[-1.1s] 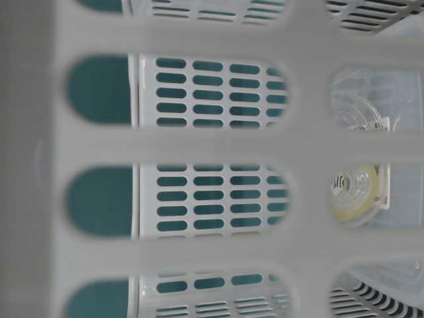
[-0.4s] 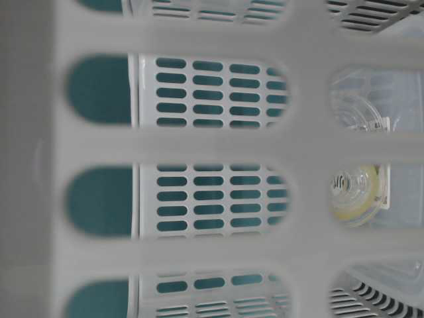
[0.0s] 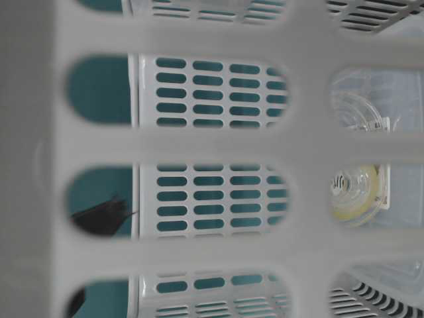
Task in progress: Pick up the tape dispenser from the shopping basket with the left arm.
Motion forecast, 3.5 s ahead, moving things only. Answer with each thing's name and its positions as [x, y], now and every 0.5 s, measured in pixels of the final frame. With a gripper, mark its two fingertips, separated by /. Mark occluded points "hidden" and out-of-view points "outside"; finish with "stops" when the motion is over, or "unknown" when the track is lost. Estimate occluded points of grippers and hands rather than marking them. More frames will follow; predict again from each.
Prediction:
clear tape dispenser with yellowish tape: [346, 160] [346, 160] [276, 156] [189, 152] [34, 153] [33, 153] [34, 152] [37, 151]
black robot gripper: [126, 212]/[117, 198] [225, 190]/[214, 179] [225, 181]/[217, 174] [202, 176]/[197, 172] outside outside outside outside

